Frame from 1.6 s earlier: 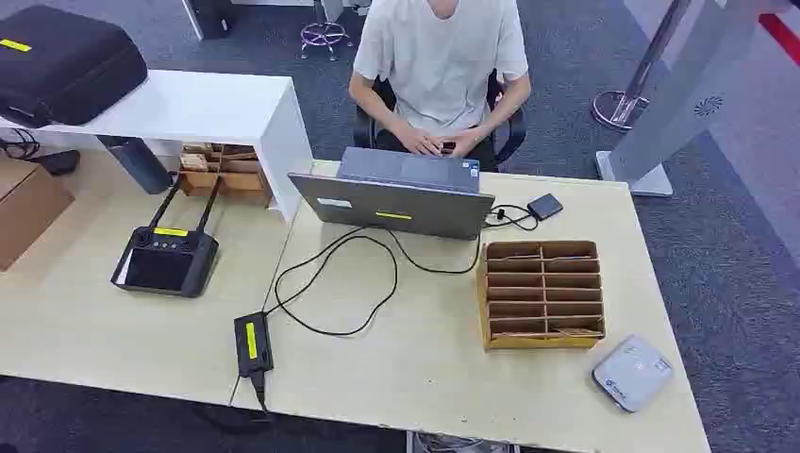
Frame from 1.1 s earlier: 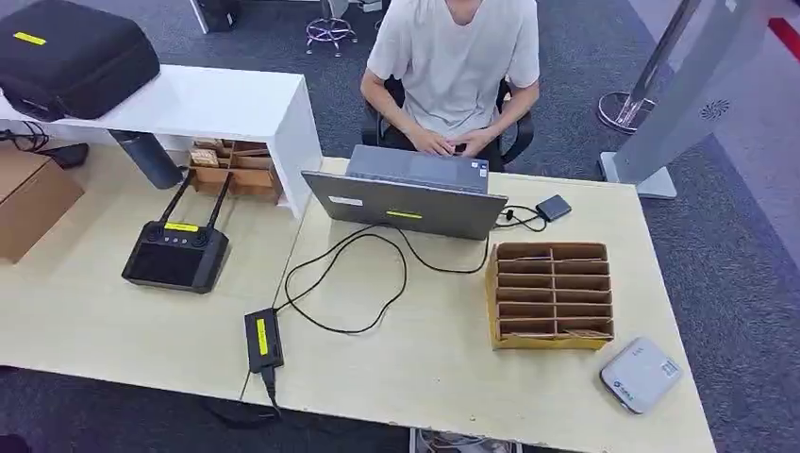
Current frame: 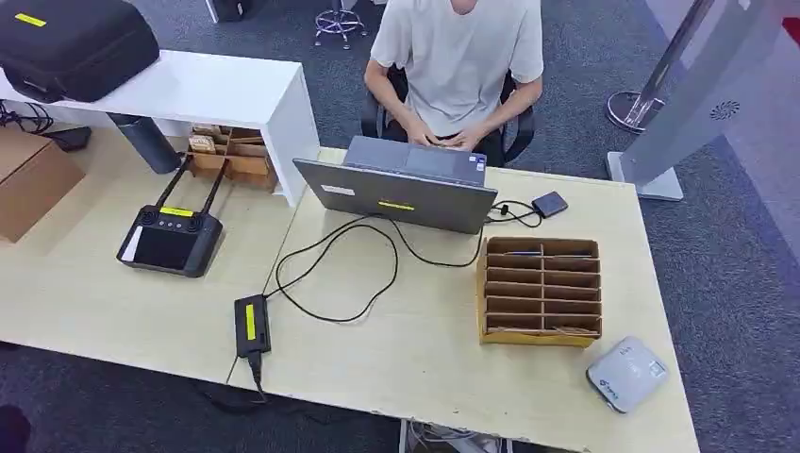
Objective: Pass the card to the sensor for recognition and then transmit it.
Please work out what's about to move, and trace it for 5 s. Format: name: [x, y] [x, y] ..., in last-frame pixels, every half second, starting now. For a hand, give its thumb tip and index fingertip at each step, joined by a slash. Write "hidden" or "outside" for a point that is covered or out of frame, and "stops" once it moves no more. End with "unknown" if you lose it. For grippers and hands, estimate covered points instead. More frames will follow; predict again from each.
yellow printed card: [449, 143] [446, 137] [443, 131] [442, 118] [454, 102] [472, 88] [495, 95] [484, 95] [475, 97] [460, 96] [445, 114]
wooden card organizer: [540, 292] [544, 290] [547, 288] [541, 286] [541, 285] [549, 285] [570, 293] [560, 294] [553, 293] [540, 287] [533, 282]
human hand on the left: [439, 139]/[432, 148] [439, 133]/[438, 142] [439, 126]/[443, 136] [438, 113]/[444, 123] [448, 98]/[454, 107] [465, 85]/[471, 93] [488, 91]/[495, 99] [476, 92]/[485, 99] [468, 94]/[477, 101] [452, 94]/[461, 102] [435, 111]/[439, 120]
human hand on the right: [445, 141]/[452, 149] [451, 144]/[460, 151] [458, 146]/[467, 153] [453, 143]/[463, 152] [452, 141]/[461, 150] [459, 140]/[468, 149] [478, 145]/[485, 154] [473, 146]/[481, 154] [465, 146]/[474, 155] [455, 145]/[463, 154] [448, 143]/[456, 151]
five-fingered robot hand: outside outside [638, 106]/[679, 2] [628, 110]/[663, 10] [660, 121]/[703, 23] [725, 134]/[788, 38] outside outside outside outside outside

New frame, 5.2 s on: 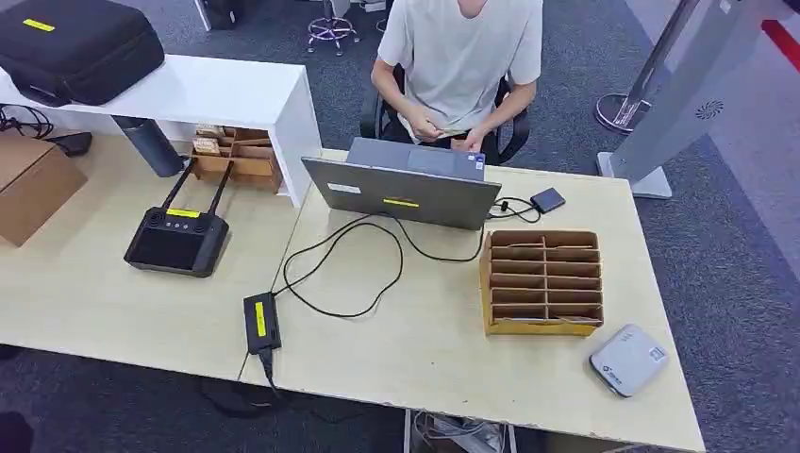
yellow printed card: [451, 133] [446, 143] [446, 141] [461, 126] [476, 111] [491, 96] [496, 99] [496, 102] [515, 108] [590, 124] [619, 133]
human hand on the left: [440, 128]/[440, 136] [438, 136]/[432, 145] [438, 135]/[435, 145] [451, 121]/[451, 131] [464, 108]/[467, 117] [478, 94]/[482, 103] [482, 96]/[488, 105] [483, 99]/[490, 108] [503, 105]/[509, 113] [570, 118]/[571, 126] [594, 128]/[593, 135]

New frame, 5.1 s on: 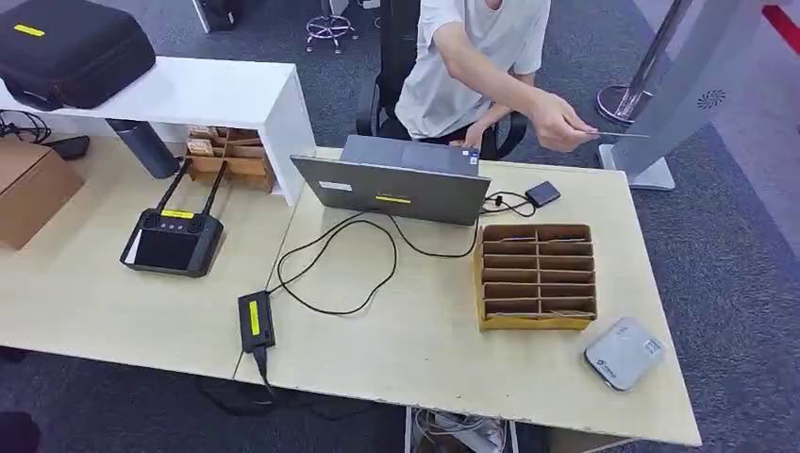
yellow printed card: [621, 134] [625, 133] [628, 132] [634, 133] [645, 139] [681, 151] [727, 162] [779, 171] [763, 245] [724, 328] [682, 359]
human hand on the left: [596, 130]/[595, 136] [601, 129]/[599, 137] [606, 127]/[604, 138] [610, 129]/[608, 141] [609, 142]/[609, 151] [559, 116]/[557, 125] [479, 113]/[478, 125] [460, 115]/[459, 130] [459, 114]/[457, 127] [455, 121]/[455, 135] [453, 123]/[453, 138]
human hand on the right: [455, 144]/[465, 150] [458, 144]/[468, 151] [460, 145]/[470, 152] [462, 145]/[472, 153] [462, 145]/[472, 153] [462, 145]/[472, 153] [464, 138]/[470, 149] [456, 119]/[455, 134] [459, 112]/[454, 131] [454, 120]/[455, 139] [452, 122]/[454, 141]
five-fingered robot hand: outside outside outside [638, 145]/[654, 77] [651, 149]/[656, 109] [687, 159]/[689, 134] [732, 170]/[734, 147] [782, 181]/[786, 158] [762, 251]/[751, 228] [722, 333]/[709, 310] [680, 365]/[668, 347]

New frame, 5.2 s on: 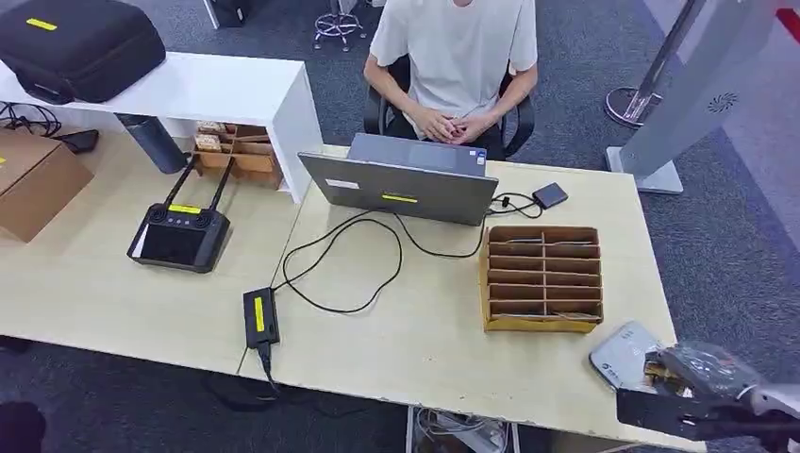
yellow printed card: [665, 367] [636, 361] [616, 345] [616, 347] [641, 350] [665, 302] [681, 222] [644, 171] [601, 163] [573, 166] [513, 146]
human hand on the left: [452, 123]/[452, 138] [450, 123]/[452, 137] [451, 120]/[452, 135] [451, 119]/[451, 135] [451, 120]/[451, 136] [446, 124]/[447, 138] [440, 129]/[439, 142] [436, 132]/[435, 143] [430, 133]/[427, 143] [430, 133]/[427, 143] [435, 123]/[435, 140]
human hand on the right: [451, 121]/[454, 140] [450, 122]/[453, 141] [451, 123]/[452, 140] [451, 122]/[451, 139] [451, 121]/[451, 139] [474, 113]/[468, 133] [511, 100]/[497, 123] [602, 129]/[587, 149] [603, 147]/[595, 170] [585, 156]/[578, 175] [525, 143]/[518, 159]
five-fingered robot hand: [664, 373]/[651, 357] [636, 369]/[627, 349] [614, 351]/[608, 333] [614, 354]/[610, 336] [642, 356]/[642, 338] [668, 308]/[673, 290] [683, 230]/[693, 211] [647, 181]/[650, 161] [606, 172]/[606, 151] [590, 187]/[582, 134] [589, 200]/[580, 129]

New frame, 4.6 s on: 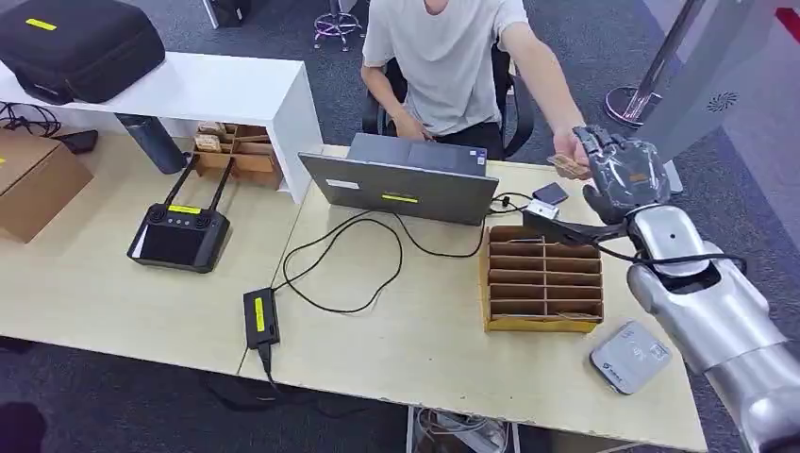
yellow printed card: [569, 166] [499, 141] [445, 122] [450, 129] stops
human hand on the left: [430, 133]/[428, 143] [436, 121]/[437, 139] [443, 113]/[445, 137] [448, 123]/[449, 139] [447, 127]/[452, 139] [445, 126]/[449, 140] stops
human hand on the right: [582, 158]/[575, 175] [510, 140]/[503, 154] [453, 125]/[447, 138] [456, 125]/[453, 141] [453, 129]/[454, 141] stops
five-fingered robot hand: [588, 191]/[579, 130] [589, 202]/[581, 129] [590, 211]/[582, 128] [588, 225]/[578, 141] [576, 256]/[564, 175] [566, 275]/[554, 196] [569, 272]/[560, 197] [575, 257]/[567, 184] [569, 249]/[558, 185] [560, 243]/[544, 189] [556, 241]/[538, 193]

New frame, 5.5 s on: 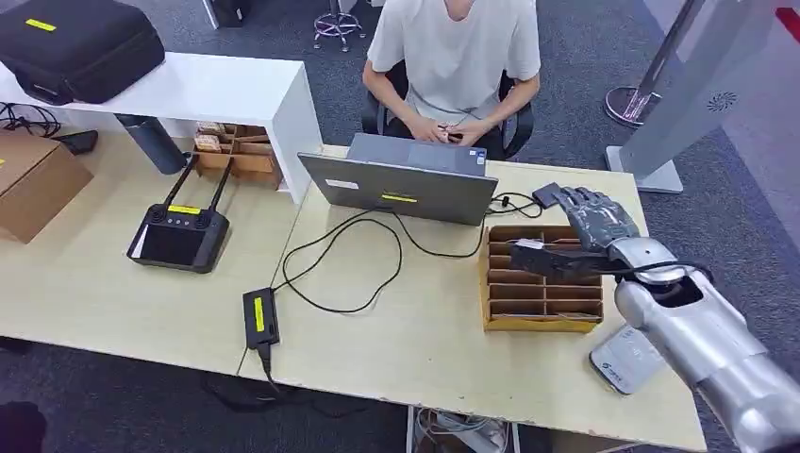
wooden card organizer: [541, 279] [542, 286] [542, 289] [544, 289] [551, 269] [558, 237] [553, 236] [548, 244] [548, 244] [547, 249] [545, 262]
human hand on the right: [449, 129]/[455, 143] [449, 128]/[455, 142] [448, 128]/[455, 142] [448, 128]/[455, 143] [448, 128]/[455, 143] [448, 128]/[455, 143] [448, 128]/[455, 143] [448, 128]/[455, 143] [464, 123]/[466, 138] [494, 142]/[498, 154] [509, 205]/[535, 212]
five-fingered robot hand: [561, 247]/[555, 193] [564, 245]/[565, 212] [566, 244]/[571, 223] [569, 244]/[574, 223] [579, 227]/[583, 205] [588, 196]/[587, 172] [585, 194]/[580, 153] [588, 208]/[578, 140] [594, 216]/[579, 145] [600, 225]/[584, 154] [608, 244]/[595, 173]

